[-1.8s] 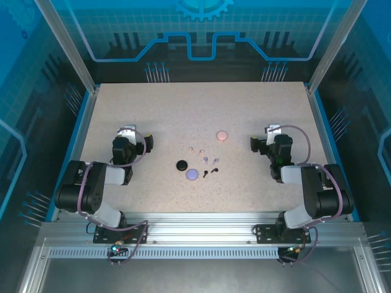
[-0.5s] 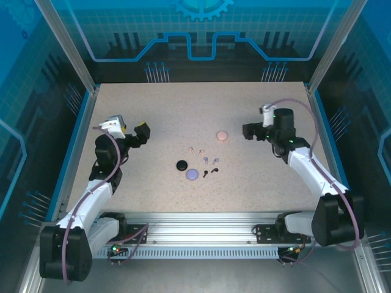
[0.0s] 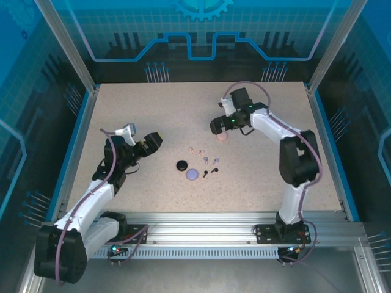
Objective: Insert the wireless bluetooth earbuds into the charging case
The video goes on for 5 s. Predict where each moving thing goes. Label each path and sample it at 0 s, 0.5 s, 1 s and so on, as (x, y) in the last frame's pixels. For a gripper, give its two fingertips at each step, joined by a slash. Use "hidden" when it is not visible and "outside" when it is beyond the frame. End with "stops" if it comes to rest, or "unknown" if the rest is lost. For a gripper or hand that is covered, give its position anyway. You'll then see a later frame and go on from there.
robot's right gripper: (214, 129)/(231, 123) (206, 131)/(220, 126) (207, 137)/(223, 131) (208, 144)/(223, 138) (210, 147)/(222, 137) (212, 147)/(221, 134) (210, 150)/(217, 137) (212, 152)/(219, 141) stops

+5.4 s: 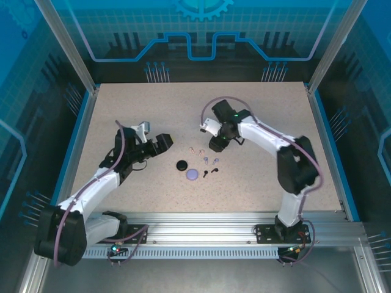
robot's left gripper: (161, 145)/(173, 139) (194, 139)/(204, 137) (208, 142)/(216, 141) (213, 142)/(216, 142) (211, 140)/(212, 141) (208, 139)/(209, 141) (210, 139)/(211, 142) (211, 139)/(212, 142) (210, 138)/(212, 144) (210, 138)/(212, 143) (211, 141)/(213, 145)
robot's right gripper: (214, 147)/(218, 139) (214, 145)/(219, 136) (213, 145)/(218, 136) (212, 146)/(217, 137) (215, 150)/(226, 130) (221, 154)/(230, 134) (220, 148)/(223, 137) (218, 144)/(219, 139) (217, 145)/(219, 140) (217, 144)/(218, 139) (217, 146)/(221, 134)

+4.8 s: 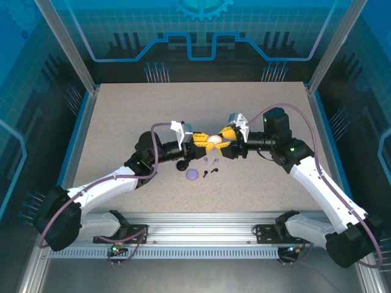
robot's right gripper: (216, 146)/(220, 135) (217, 144)/(222, 132) (222, 136)/(227, 124) (225, 148)/(228, 134) (218, 152)/(219, 142) (216, 150)/(217, 143) (216, 146)/(216, 143) (216, 145)/(216, 142) (215, 147)/(216, 143) (216, 152)/(217, 143) (220, 153)/(225, 132)

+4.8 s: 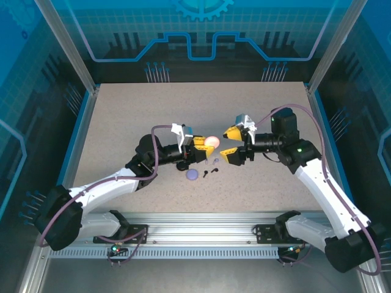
pink charging case: (212, 143) (212, 143) (213, 143) (212, 144) (206, 143) (201, 143) (200, 143) stops
robot's left gripper: (212, 144)/(213, 148) (213, 146)/(214, 150) (213, 146)/(214, 149) (214, 147)/(215, 151) (205, 146)/(206, 150) (201, 146)/(203, 150) (201, 146)/(202, 150) (199, 146)/(201, 150) stops
robot's right gripper: (221, 153)/(224, 136) (216, 147)/(222, 129) (215, 140)/(221, 124) (219, 133)/(227, 117) (230, 144)/(241, 141) (216, 164)/(228, 164) (201, 152)/(210, 152) (198, 151)/(206, 151) (197, 153)/(203, 153) (199, 153)/(203, 153) (201, 154)/(205, 153)

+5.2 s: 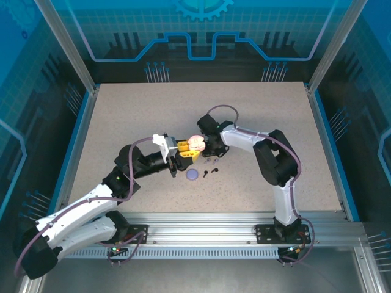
pink charging case: (197, 143) (196, 143) (196, 143) (198, 143) (200, 143) (204, 143) (212, 142) (215, 141) stops
robot's left gripper: (197, 147)/(199, 151) (197, 147)/(199, 151) (197, 147)/(199, 151) (197, 147)/(199, 151) (197, 147)/(199, 151) (203, 146)/(205, 150) (213, 145)/(214, 149) (215, 144)/(217, 148) stops
robot's right gripper: (206, 154)/(210, 154) (215, 152)/(220, 151) (214, 151)/(220, 150) (214, 151)/(219, 150) (216, 152)/(220, 151) (229, 132)/(233, 132) (237, 126)/(242, 126) (221, 133)/(226, 132) (220, 133)/(225, 133) stops

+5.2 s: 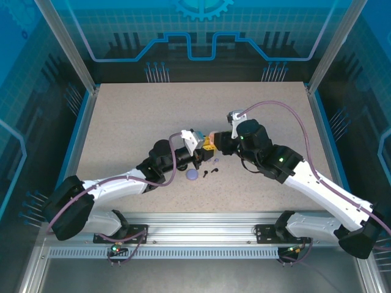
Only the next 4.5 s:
pink charging case: (214, 139) (205, 137) (197, 136) (188, 134) (183, 135) (181, 135) (181, 134) (183, 134) (186, 135) (196, 135)
pink earbud: hidden hidden hidden (191, 134) (186, 134) (185, 134) (185, 134) (187, 134) (190, 134) (199, 134)
robot's left gripper: (215, 142)/(217, 145) (215, 141)/(217, 145) (203, 137)/(206, 141) (189, 138)/(192, 141) (183, 138)/(186, 141) (182, 138)/(185, 142) (182, 138)/(185, 142) (182, 138)/(185, 141) (184, 138)/(187, 142) (196, 138)/(198, 141)
robot's right gripper: (216, 135)/(222, 134) (215, 134)/(233, 129) (241, 132)/(265, 133) (205, 146)/(220, 144) (186, 147)/(197, 144) (186, 149)/(195, 146) (187, 151)/(193, 149) (188, 151)/(192, 150) (196, 150)/(200, 149) (218, 130)/(222, 130)

